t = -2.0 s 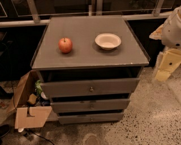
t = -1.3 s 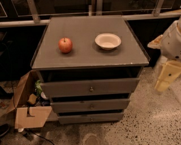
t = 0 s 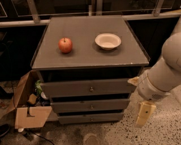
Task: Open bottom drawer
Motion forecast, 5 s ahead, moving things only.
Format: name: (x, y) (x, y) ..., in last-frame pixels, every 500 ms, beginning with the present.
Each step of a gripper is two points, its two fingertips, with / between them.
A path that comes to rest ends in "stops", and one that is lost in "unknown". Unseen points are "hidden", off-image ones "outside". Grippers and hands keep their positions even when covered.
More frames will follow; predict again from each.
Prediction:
robot gripper: (128, 81)/(138, 127) (126, 94)/(133, 138) (124, 100)/(131, 142) (123, 104)/(129, 144) (121, 109)/(127, 144) (120, 113)/(125, 144) (118, 118)/(121, 144) (115, 121)/(117, 144) (115, 121)/(116, 144) (112, 120)/(111, 144) (111, 119)/(109, 143)

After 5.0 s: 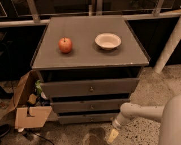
robot gripper: (111, 119)/(109, 143) (110, 118)/(107, 141) (109, 117)/(105, 139) (109, 116)/(104, 137) (107, 112)/(103, 133) (108, 112)/(103, 132) (109, 111)/(104, 130) (112, 111)/(106, 129) (113, 113)/(107, 132) (112, 112)/(106, 131) (111, 111)/(105, 130)

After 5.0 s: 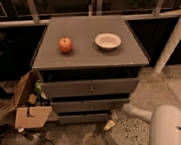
robot gripper: (111, 111)/(105, 130) (113, 111)/(107, 130) (115, 112)/(108, 131) (116, 114)/(109, 134) (118, 118)/(113, 139) (116, 116)/(111, 137) (113, 111)/(107, 130) (112, 112)/(107, 132) (112, 113)/(107, 135) (114, 114)/(109, 135) (115, 120)/(111, 140)

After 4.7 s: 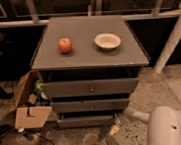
grey wooden drawer: (91, 120) (91, 120) (91, 120) (91, 120) (91, 120) (91, 120) (91, 120) (91, 120) (91, 122) (91, 123) (91, 123)
robot gripper: (115, 114)/(110, 135) (115, 122)/(111, 142) (115, 121)/(111, 142) (114, 116)/(110, 137) (112, 115)/(107, 136) (111, 113)/(107, 134) (110, 113)/(106, 134) (110, 114)/(106, 134) (109, 118)/(106, 131) (108, 121)/(107, 129) (108, 121)/(107, 130)

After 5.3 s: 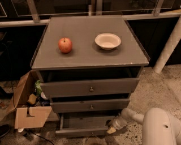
grey wooden drawer: (91, 125) (91, 125) (91, 126) (91, 126) (91, 127) (91, 128) (91, 128) (91, 129) (91, 130) (91, 131) (92, 132)
robot gripper: (108, 124)/(107, 132) (108, 124)/(108, 133) (109, 126)/(109, 135) (109, 127)/(109, 136) (109, 129)/(109, 137) (110, 130)/(109, 139) (110, 131)/(110, 140) (111, 134)/(110, 142) (111, 136)/(111, 144) (112, 138)/(111, 144) (113, 139)/(112, 144)

